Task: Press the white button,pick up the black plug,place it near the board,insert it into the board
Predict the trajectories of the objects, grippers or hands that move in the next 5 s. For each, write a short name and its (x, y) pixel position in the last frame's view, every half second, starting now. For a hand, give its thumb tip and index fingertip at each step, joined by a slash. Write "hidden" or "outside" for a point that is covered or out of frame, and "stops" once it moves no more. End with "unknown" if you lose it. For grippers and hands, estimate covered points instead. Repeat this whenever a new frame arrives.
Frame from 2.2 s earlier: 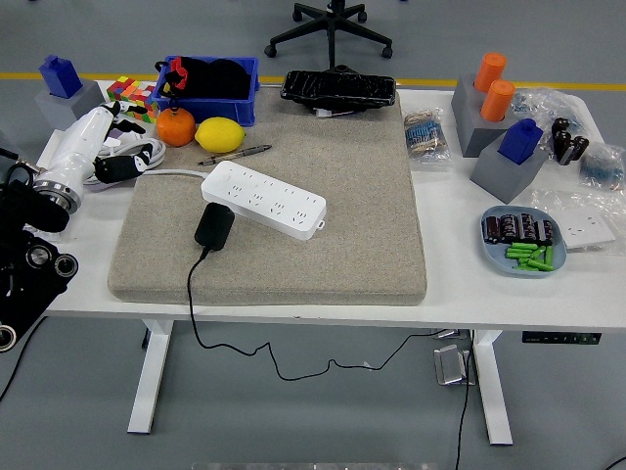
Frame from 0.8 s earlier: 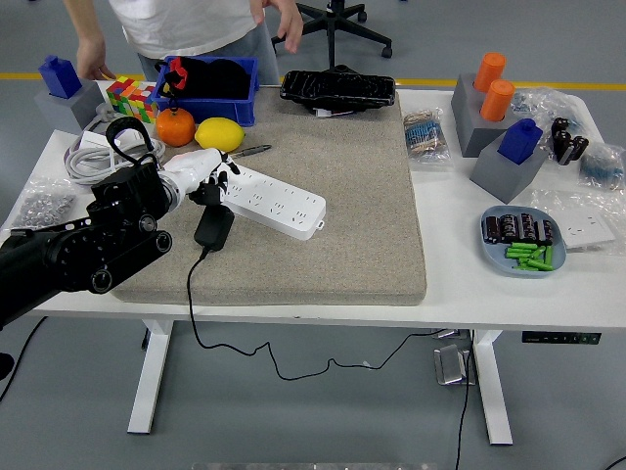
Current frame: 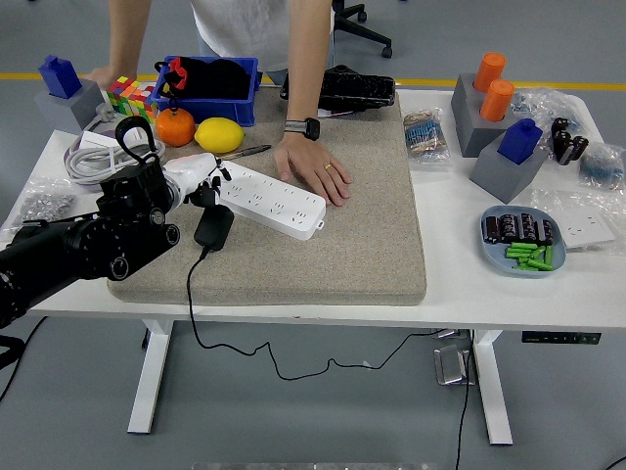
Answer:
white and black robot hand: (216, 178)/(230, 180) (214, 176)/(227, 179) (212, 176)/(225, 179) (216, 175)/(228, 180) (214, 171)/(229, 177) (223, 152)/(237, 153) (229, 145)/(234, 124) (243, 175)/(215, 129) (237, 203)/(206, 159) (235, 227)/(204, 185) (236, 237)/(205, 195)

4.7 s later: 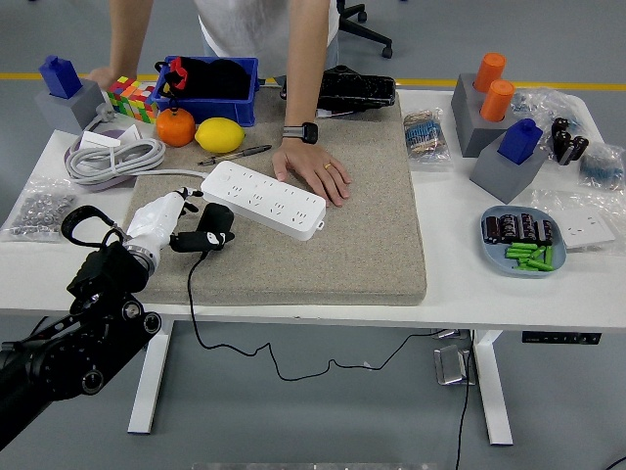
black plug adapter: (214, 226) (214, 226) (215, 226) (218, 226) (222, 224) (227, 215) (237, 201) (243, 198) stops
white and black robot hand: (234, 236)/(202, 194) (237, 238)/(206, 196) (238, 240)/(208, 201) (238, 242)/(211, 206) (239, 238)/(216, 207) (243, 226)/(221, 197) (254, 212)/(231, 184) (259, 209)/(237, 181) (262, 211)/(239, 184) stops

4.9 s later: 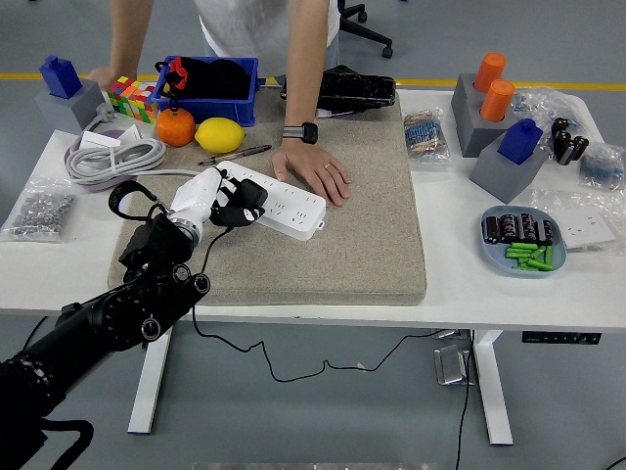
white and black robot hand: (264, 211)/(240, 184) (265, 210)/(242, 182) (264, 211)/(240, 184) (264, 212)/(240, 185) (267, 212)/(242, 185) (268, 211)/(243, 184) (271, 210)/(244, 184) (273, 208)/(245, 185) (276, 204)/(248, 183) (280, 198)/(253, 176) (284, 190)/(264, 155)

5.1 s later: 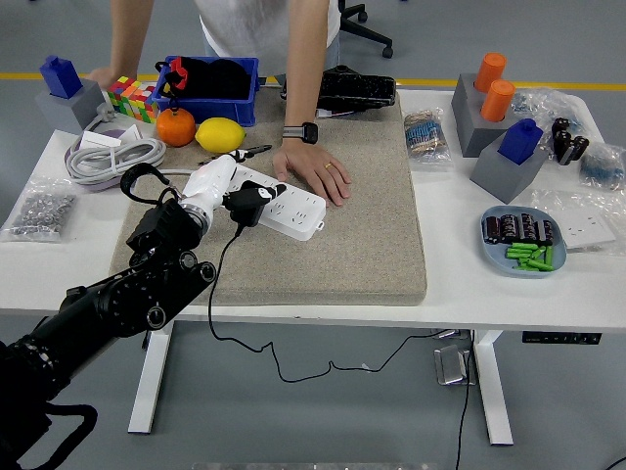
white and black robot hand: (285, 187)/(270, 148) (284, 163)/(240, 117) (250, 189)/(251, 154) (246, 192)/(255, 180) (249, 211)/(254, 184) (254, 211)/(265, 184) (255, 211)/(266, 184) (267, 201)/(277, 184) (266, 201)/(276, 184) (267, 198)/(277, 181) (275, 161)/(259, 117)
human hand on the left: (81, 78)/(99, 92) (81, 78)/(99, 92) (81, 78)/(99, 92) (81, 78)/(99, 92) (81, 78)/(99, 92) (81, 78)/(99, 92) (82, 78)/(100, 92) (81, 78)/(99, 92) (82, 78)/(100, 92) (95, 57)/(109, 79) outside

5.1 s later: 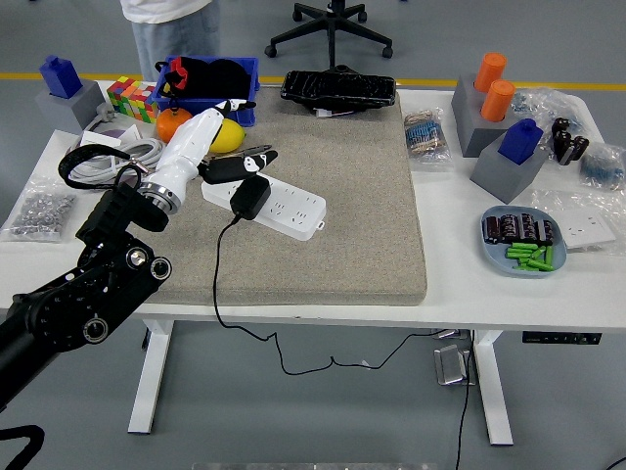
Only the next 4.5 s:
white and black robot hand: (277, 154)/(255, 104) (172, 93)/(137, 49) (104, 68)/(63, 32) (107, 68)/(66, 34) (107, 69)/(67, 38) (109, 73)/(70, 45) (110, 71)/(73, 44) (110, 67)/(74, 40) (111, 65)/(77, 39) (115, 67)/(82, 43)

